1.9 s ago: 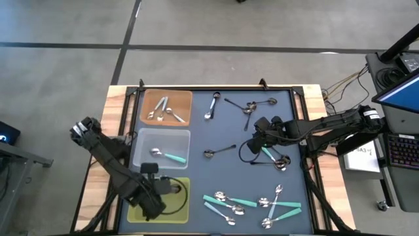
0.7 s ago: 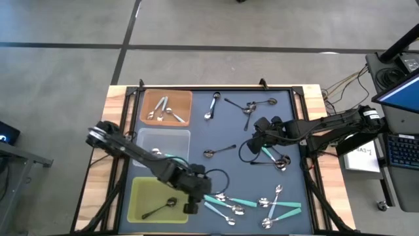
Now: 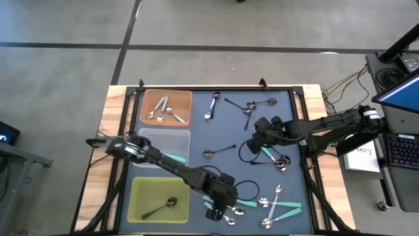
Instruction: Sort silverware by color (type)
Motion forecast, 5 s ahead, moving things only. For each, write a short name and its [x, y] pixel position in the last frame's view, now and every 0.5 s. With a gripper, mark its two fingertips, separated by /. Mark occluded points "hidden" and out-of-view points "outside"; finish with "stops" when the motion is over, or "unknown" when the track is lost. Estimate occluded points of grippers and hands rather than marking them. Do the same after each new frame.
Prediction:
teal-handled spoon: [235, 199] [235, 199] [235, 198] [236, 196] [236, 191] [227, 172] [203, 151] [169, 148] [164, 153] stops
robot's left gripper: [230, 203]/[228, 208] [238, 201]/[237, 206] [240, 196]/[238, 201] [236, 193]/[235, 198] [238, 195]/[237, 196] [225, 168]/[225, 169] [203, 150]/[203, 151] [170, 149]/[170, 150] [162, 148]/[163, 151] [188, 168]/[188, 172] [209, 190]/[208, 194]

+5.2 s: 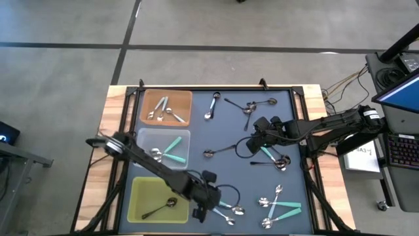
teal-handled spoon: [225, 205] [225, 205] [224, 199] [223, 189] [201, 174] [175, 158] [165, 153] stops
robot's left gripper: [215, 198]/[214, 202] [217, 199]/[217, 203] [217, 202]/[217, 204] [219, 189]/[218, 191] [184, 157]/[184, 159] [165, 150]/[166, 153] [173, 154]/[174, 158] [199, 183]/[198, 188] [216, 206]/[215, 211] [217, 213]/[215, 217] [218, 209]/[216, 214]

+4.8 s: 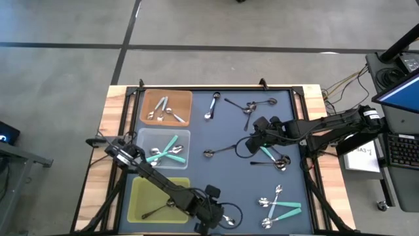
small light-blue-handled spoon: [220, 214] [220, 214] [221, 210] [220, 195] [203, 143] [176, 107] [170, 100] [173, 103] [177, 106] stops
robot's left gripper: [217, 211]/[216, 216] [217, 209]/[216, 213] [218, 210]/[218, 211] [217, 191]/[217, 192] [199, 142]/[199, 143] [171, 106]/[172, 107] [165, 100]/[165, 101] [172, 97]/[175, 101] [189, 110]/[192, 114] [200, 124]/[200, 129] [216, 142]/[216, 147]

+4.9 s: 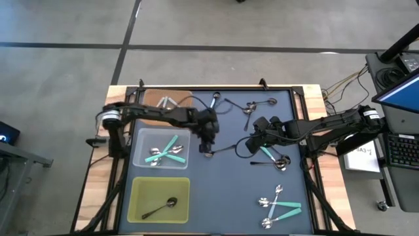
black spoon: [219, 151] [219, 151] [219, 150] [211, 150] [198, 150] [166, 171] [158, 185] [160, 187] stops
robot's left gripper: [214, 139]/[214, 144] [222, 145]/[223, 150] [220, 148]/[221, 151] [220, 146]/[220, 146] [200, 150]/[200, 150] [167, 171]/[167, 171] [159, 185]/[159, 186] [168, 175]/[168, 177] [164, 135]/[164, 137] [144, 109]/[145, 111] [138, 106]/[139, 108]

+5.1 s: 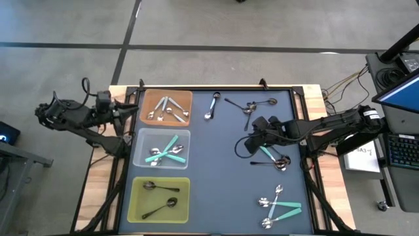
teal-handled spoon: [272, 157] [272, 157] [272, 157] [272, 157] [271, 157] [270, 157] [266, 146] [259, 128] [237, 124] [206, 130] [175, 136]
black spoon: [269, 163] [269, 163] [269, 163] [269, 163] [269, 164] [269, 164] [265, 161] [259, 157] [256, 155] stops
robot's left gripper: [138, 106]/[139, 108] [136, 110]/[137, 112] [152, 125]/[153, 127] [153, 124]/[153, 125] [151, 122]/[152, 124] [151, 121]/[152, 123] [151, 118]/[151, 120] [151, 118]/[151, 120] [150, 118]/[151, 120] [151, 118]/[151, 120] [147, 115]/[148, 116]
robot's right gripper: [249, 134]/[253, 131] [247, 136]/[252, 133] [260, 145]/[265, 143] [262, 151]/[267, 148] [263, 152]/[268, 150] [265, 153]/[267, 152] [258, 136]/[259, 135] [257, 119]/[258, 118] [224, 114]/[225, 113] [191, 125]/[191, 124] [169, 131]/[170, 130]

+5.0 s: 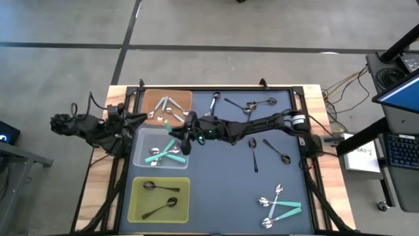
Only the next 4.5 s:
teal-handled spoon: [175, 136] [169, 142] [164, 146] stops
black spoon: [254, 154] [254, 154] [254, 154] [254, 154] [254, 154] [251, 153] [247, 151] [211, 139] [190, 152] [169, 173]
robot's left gripper: [147, 115]/[148, 116] [136, 106]/[137, 108] [136, 105]/[136, 107] [139, 110]/[140, 112] [138, 109]/[139, 111] [138, 109]/[139, 111] [138, 109]/[139, 111] [150, 123]/[150, 125] [167, 137]/[167, 138] [166, 136]/[166, 138]
robot's right gripper: [169, 131]/[170, 130] [167, 139]/[169, 135] [209, 132]/[212, 127] [239, 140]/[244, 137] [253, 152]/[257, 151] [254, 153]/[257, 152] [246, 149]/[246, 149] [208, 136]/[208, 136] [189, 149]/[189, 149] [167, 170]/[167, 170]

